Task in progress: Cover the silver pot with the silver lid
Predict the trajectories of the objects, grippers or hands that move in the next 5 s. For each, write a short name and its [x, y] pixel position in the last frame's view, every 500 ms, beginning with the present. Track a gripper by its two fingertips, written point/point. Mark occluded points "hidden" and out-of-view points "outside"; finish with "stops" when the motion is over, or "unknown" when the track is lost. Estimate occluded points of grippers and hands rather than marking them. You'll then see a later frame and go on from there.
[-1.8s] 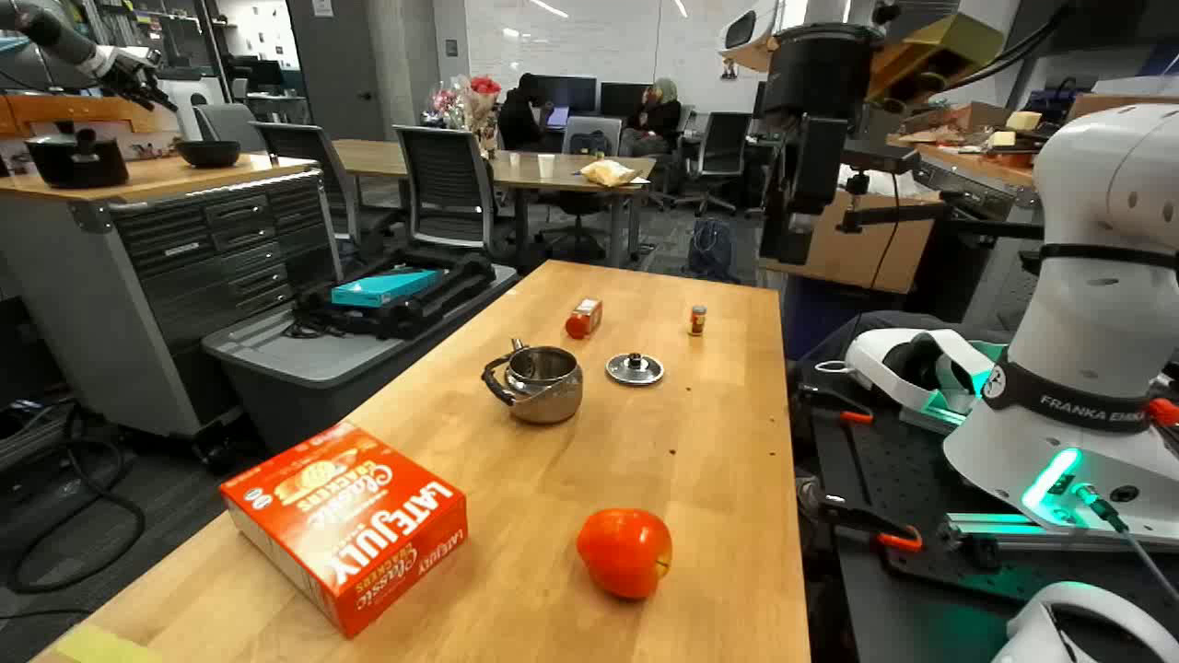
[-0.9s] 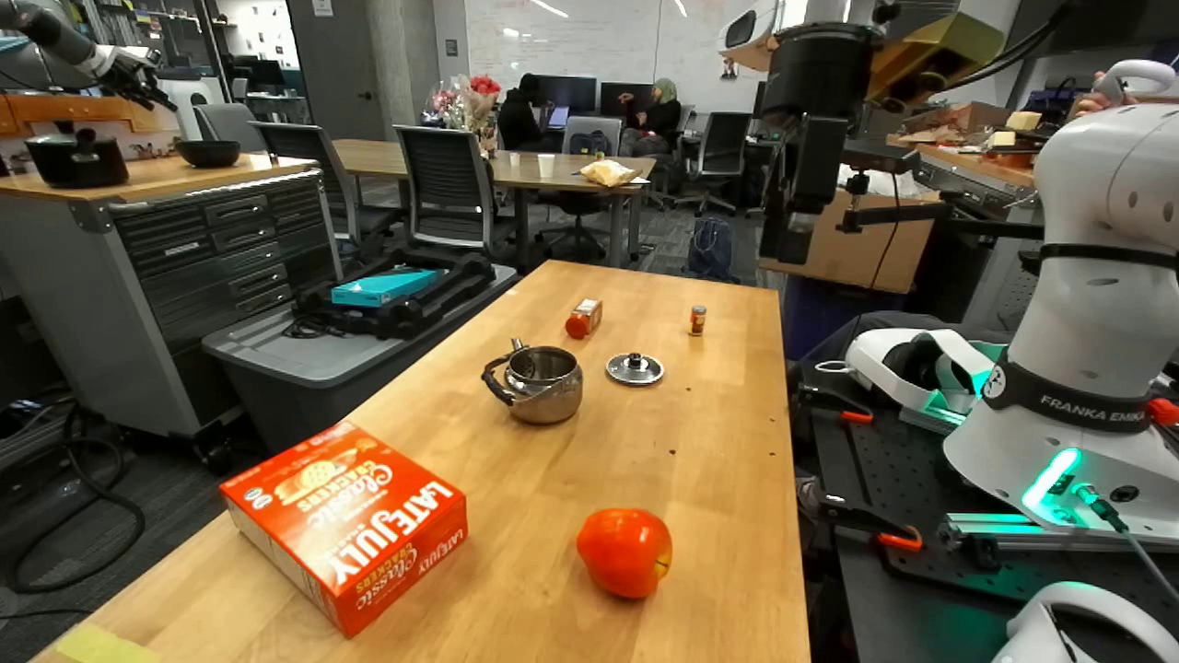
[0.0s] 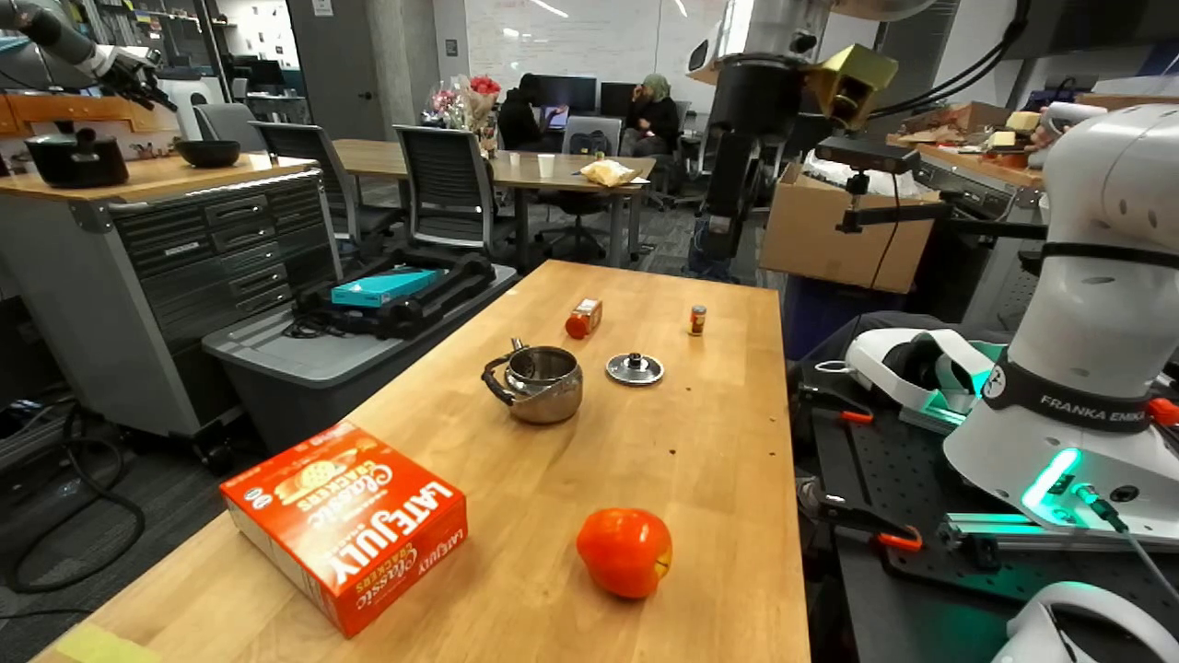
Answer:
gripper: [725, 255]/[715, 260] [701, 263]/[673, 268] [693, 258]/[654, 263] [684, 256]/[642, 266] [660, 260]/[617, 269] [646, 278]/[603, 288] [643, 291]/[601, 303] [643, 308]/[601, 319] [637, 324]/[596, 334] [637, 330]/[596, 341] [639, 341]/[597, 353]

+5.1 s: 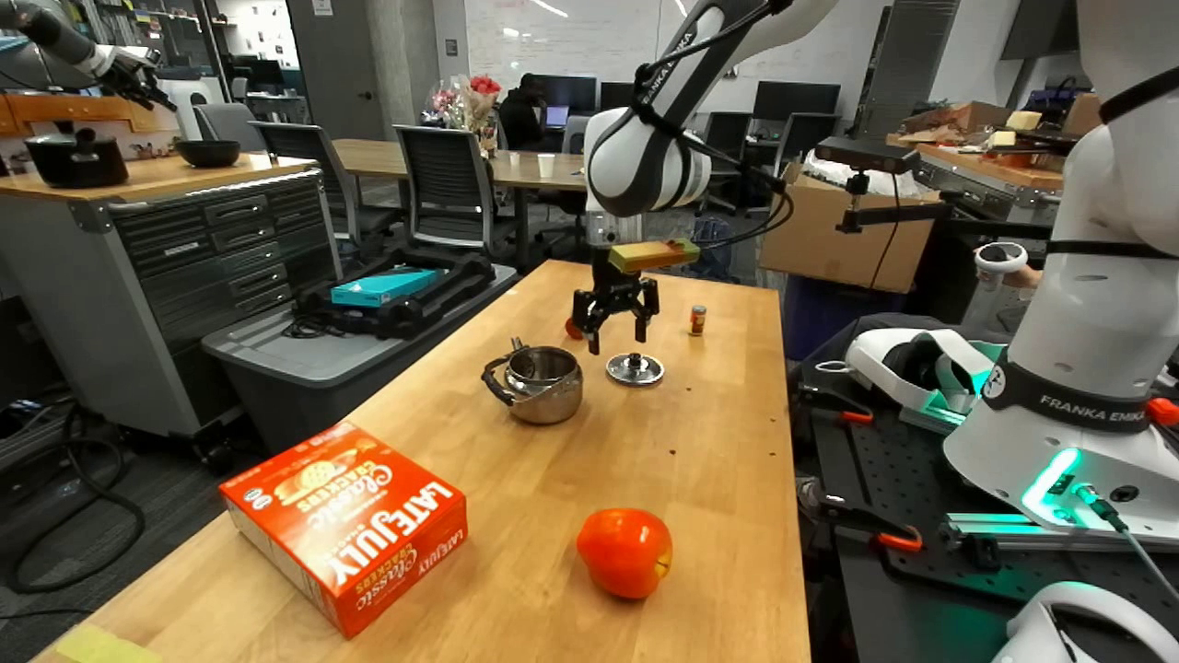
silver lid: [634, 368] [634, 368] [634, 368] [634, 368] [634, 368] [628, 361] [623, 353] [614, 338] [602, 325] [581, 315] [563, 316]
gripper: [639, 342]/[597, 354] [644, 344]/[602, 358] [651, 348]/[609, 363] [652, 352]/[616, 365] [641, 359]/[628, 363] [640, 358]/[627, 363] [632, 347]/[618, 351] [623, 329]/[610, 333] [614, 313]/[599, 317] [592, 303]/[577, 307] [574, 302]/[559, 306]

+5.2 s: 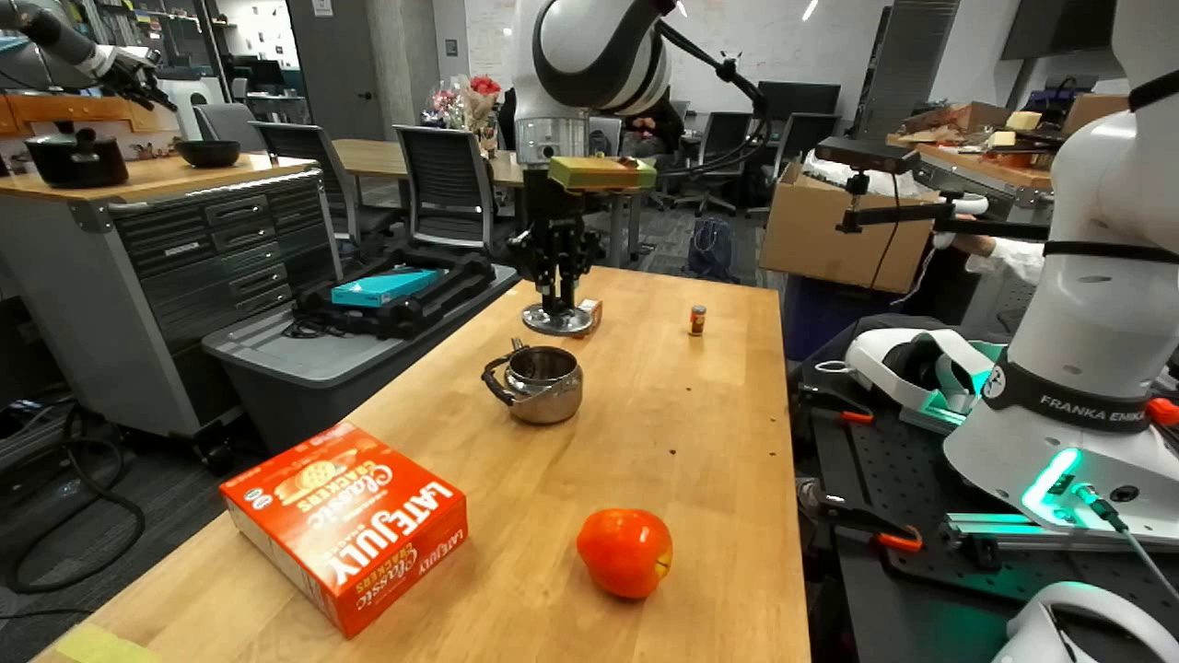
silver lid: [556, 319] [535, 328] [529, 341] [533, 353] [534, 361] [543, 362] [553, 362] [571, 360] [581, 356] [582, 350] [576, 338]
silver pot: [538, 383] [538, 383] [538, 383] [538, 384] [538, 387] [545, 388] [552, 388] [561, 390] stops
gripper: [567, 307]/[552, 311] [544, 318]/[529, 321] [540, 329]/[525, 333] [543, 342]/[529, 346] [543, 348]/[528, 353] [545, 350]/[531, 355] [559, 350]/[544, 355] [581, 351]/[567, 355] [596, 348]/[582, 353] [591, 338]/[577, 342] [588, 326]/[574, 330]

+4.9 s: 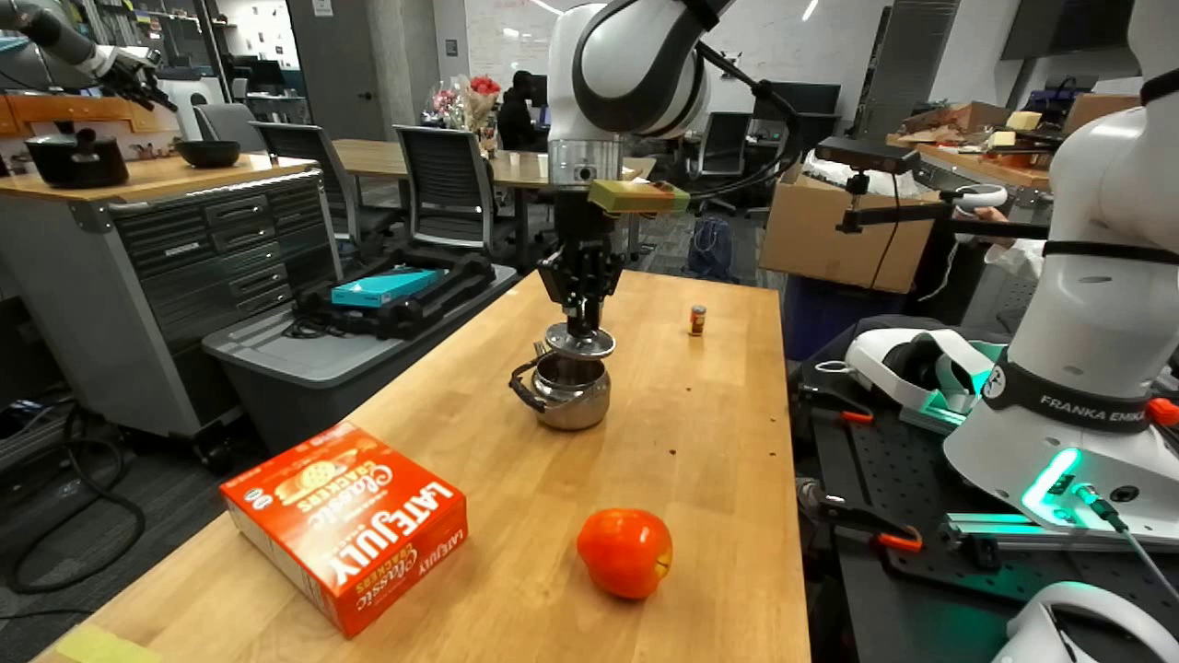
silver lid: [580, 341] [563, 332] [558, 346] [562, 358] [565, 363] [566, 364] stops
gripper: [591, 329]/[577, 333] [575, 322]/[561, 325] [570, 336]/[555, 340] [573, 347]/[558, 352] [574, 351]/[559, 356] [576, 348]/[561, 354] [580, 353]/[565, 358] [581, 354]/[566, 360] [584, 358]/[569, 364] [595, 346]/[554, 362] [627, 317]/[592, 337]

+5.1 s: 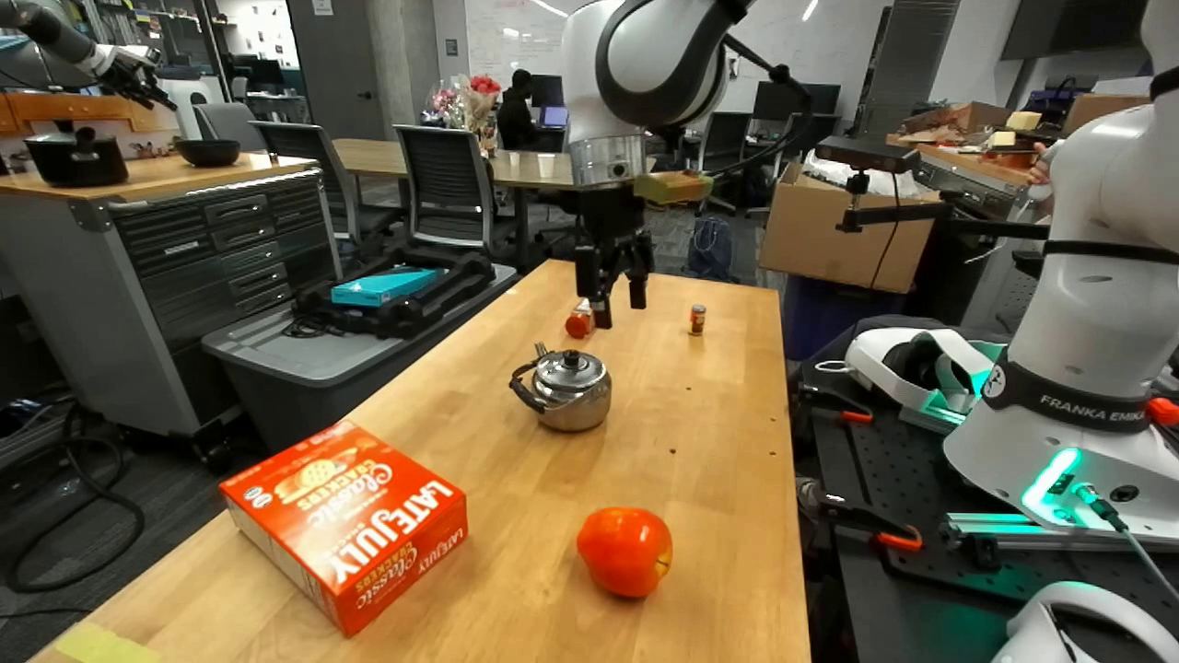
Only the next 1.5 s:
gripper: [635, 311]/[603, 330] [703, 251]/[689, 267] [735, 221]/[731, 232] [737, 222]/[734, 233]

